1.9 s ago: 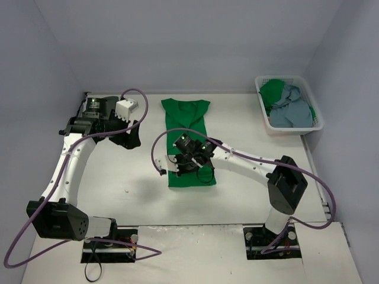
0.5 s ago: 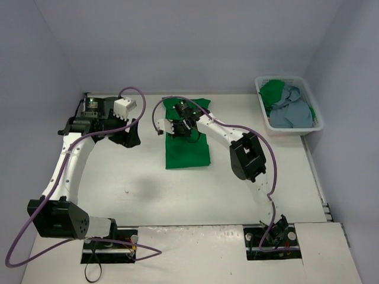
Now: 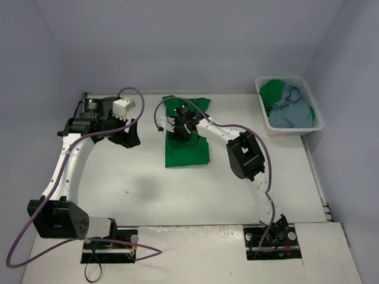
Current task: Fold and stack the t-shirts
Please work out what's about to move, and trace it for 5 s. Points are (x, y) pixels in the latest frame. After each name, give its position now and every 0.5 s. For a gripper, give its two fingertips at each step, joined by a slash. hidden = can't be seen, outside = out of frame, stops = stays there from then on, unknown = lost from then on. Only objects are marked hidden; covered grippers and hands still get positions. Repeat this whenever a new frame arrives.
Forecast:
green t-shirt: (187, 131) (187, 131) (187, 131) (187, 131) (187, 131) (187, 138) (187, 149) (188, 157) stops
robot's left gripper: (126, 136)/(139, 142) (125, 137)/(138, 143) (120, 141)/(134, 148) (116, 148)/(130, 154) (118, 148)/(132, 155) (118, 148)/(132, 154) (118, 148)/(132, 155) (116, 148)/(131, 155) (113, 148)/(129, 154) (111, 149)/(127, 154) (110, 149)/(126, 154)
robot's right gripper: (181, 138)/(181, 128) (187, 117)/(194, 103) (203, 147)/(210, 132) (197, 143)/(202, 133) (193, 149)/(194, 148) (192, 153)/(193, 152) (190, 175)/(190, 174) (190, 175)/(193, 160) (187, 176)/(191, 156) (193, 201)/(191, 180) (191, 202)/(188, 182)

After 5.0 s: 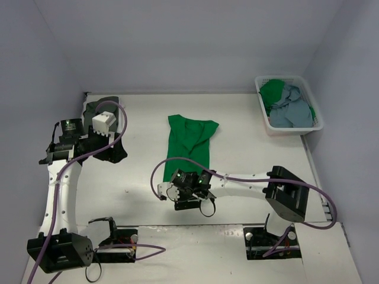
green t-shirt: (188, 157) (188, 157) (188, 157) (189, 159) (191, 167) (191, 166) (191, 163) (194, 161) (194, 161) (197, 158) (198, 157)
robot's left gripper: (110, 149)/(126, 154) (111, 149)/(126, 154) (111, 149)/(127, 154) (111, 149)/(127, 153) (111, 149)/(127, 154) (142, 136)/(149, 139) (175, 141)/(176, 141) (180, 148)/(181, 148) (181, 152)/(182, 153) (185, 156)/(186, 156) (186, 156)/(186, 156)
robot's right gripper: (191, 202)/(189, 182) (187, 201)/(184, 181) (182, 196)/(180, 186) (182, 195)/(182, 193) (188, 201)/(187, 199) (186, 192)/(186, 190) (188, 181)/(188, 178) (191, 167)/(191, 165) (189, 155)/(189, 154) (191, 147)/(190, 145) (195, 147)/(195, 146)

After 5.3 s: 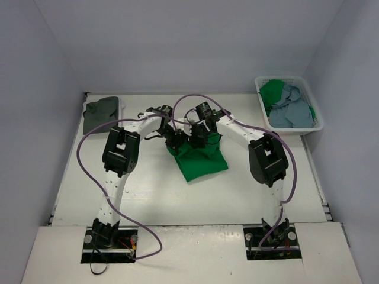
robot's left gripper: (183, 156)/(184, 157) (167, 133)/(170, 134) (157, 128)/(160, 130) (148, 133)/(149, 133) (154, 142)/(154, 142) (161, 158)/(165, 157) (172, 165)/(175, 162) (174, 164)/(177, 161) (173, 158)/(176, 155) (168, 155)/(172, 152) (168, 160)/(171, 157)
robot's right gripper: (194, 147)/(193, 140) (193, 140)/(195, 130) (197, 125)/(198, 123) (193, 145)/(194, 144) (193, 143)/(193, 142) (196, 131)/(197, 128) (193, 148)/(193, 147) (189, 156)/(189, 155) (189, 150)/(190, 149) (188, 171)/(188, 170) (181, 163)/(181, 162)

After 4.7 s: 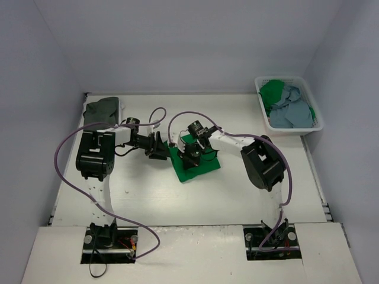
green t-shirt: (192, 157) (192, 153) (192, 151) (192, 151) (193, 151) (194, 150) (189, 145) (182, 138) (168, 139) (149, 131) (134, 122)
robot's left gripper: (168, 159)/(171, 156) (168, 159)/(171, 156) (169, 157)/(172, 154) (173, 153)/(177, 150) (177, 157)/(181, 153) (183, 157)/(187, 154) (184, 151)/(185, 150) (171, 139)/(173, 139) (156, 139)/(158, 140) (137, 132)/(139, 134) (128, 116)/(131, 117)
robot's right gripper: (184, 169)/(185, 168) (182, 161)/(182, 160) (192, 144)/(193, 142) (196, 153)/(196, 153) (195, 154)/(195, 153) (195, 154)/(195, 153) (195, 153)/(195, 153) (208, 144)/(208, 143) (217, 141)/(217, 141) (219, 142)/(219, 141) (220, 146)/(221, 145)

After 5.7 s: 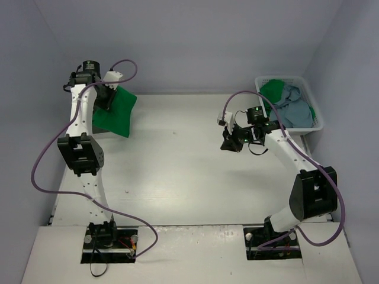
green t-shirt: (113, 111) (110, 108) (103, 109) (104, 114) (104, 114) (101, 111) stops
robot's left gripper: (108, 109)/(111, 111) (102, 107)/(105, 108) (92, 109)/(94, 110) (89, 115)/(91, 116) (89, 118)/(91, 119) (82, 111)/(93, 113) (74, 102)/(85, 104) (80, 95)/(93, 97) (97, 109)/(109, 111) (111, 142)/(121, 144) (112, 155)/(124, 158)
robot's right gripper: (221, 148)/(221, 147) (221, 148)/(221, 147) (221, 149)/(221, 148) (221, 150)/(221, 149) (222, 153)/(222, 152) (222, 153)/(222, 153) (222, 153)/(222, 152) (224, 154)/(224, 153) (234, 147)/(239, 140) (257, 149)/(273, 142) (269, 149)/(288, 144)

